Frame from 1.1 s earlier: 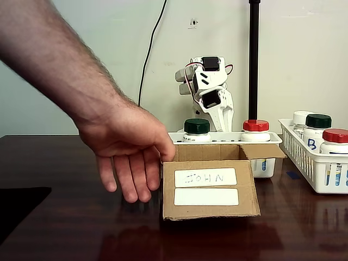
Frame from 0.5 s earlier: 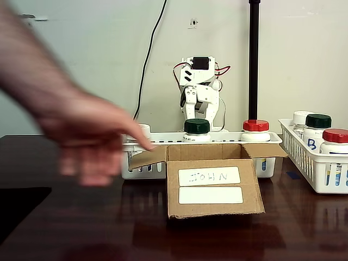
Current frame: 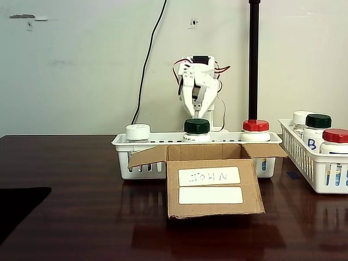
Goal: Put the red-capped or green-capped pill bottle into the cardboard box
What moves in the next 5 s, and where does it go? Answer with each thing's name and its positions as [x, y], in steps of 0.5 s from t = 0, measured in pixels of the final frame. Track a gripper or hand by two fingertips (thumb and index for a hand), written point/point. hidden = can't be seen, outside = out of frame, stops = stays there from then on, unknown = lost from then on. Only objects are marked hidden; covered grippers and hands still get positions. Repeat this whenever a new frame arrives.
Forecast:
red-capped white pill bottle: [256, 147] [256, 147] [256, 147] [256, 147] [256, 147] [256, 146] [246, 143] [193, 153] [190, 160] [186, 162] [186, 162]
green-capped white pill bottle: [317, 142] [317, 142] [317, 142] [317, 142] [317, 142] [316, 142] [313, 142] [316, 142] [311, 97] [269, 53] [217, 89]
white robot gripper: [193, 117]/[200, 117] [234, 67]/[244, 69] [267, 52]/[290, 54] [292, 75]/[321, 77] [304, 93]/[328, 95] [314, 114]/[333, 114] [311, 127]/[323, 122] [318, 128]/[328, 124] [316, 79]/[326, 78] [273, 30]/[290, 34] [212, 70]/[240, 81]
human hand: outside outside outside [89, 71]/[72, 93] [216, 99]/[216, 93] [253, 130]/[257, 120] [245, 130]/[248, 116] [179, 143]/[195, 123] [166, 138]/[183, 125] [99, 100]/[117, 100] outside

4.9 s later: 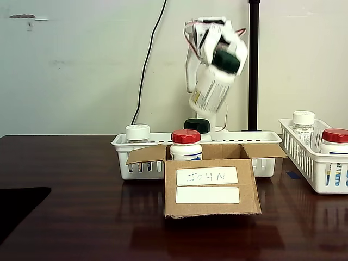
cardboard box labeled JOHN: [209, 180] [209, 180] [208, 180] [207, 180] [206, 180] [206, 180] [205, 178] [146, 151] hidden hidden hidden
red-capped white pill bottle: [186, 162] [186, 162] [183, 161] [182, 161] [181, 161] [181, 161] [180, 160] [146, 139] hidden hidden hidden
green-capped white pill bottle: [215, 83] [224, 117] [225, 146] [220, 155] [214, 159] [212, 160] [211, 159] [181, 140] hidden hidden hidden
white robot gripper: [210, 63]/[238, 74] [221, 98]/[249, 109] [221, 130]/[249, 138] [224, 111]/[244, 117] [228, 80]/[239, 84] [215, 87]/[221, 89] [205, 121]/[213, 121] [204, 135]/[214, 134] [204, 136]/[216, 135] [207, 137]/[214, 135] [209, 137]/[215, 135]
human hand: outside outside outside outside [37, 138]/[42, 174] [101, 146]/[98, 187] [134, 147]/[129, 168] [89, 117]/[80, 127] outside outside outside

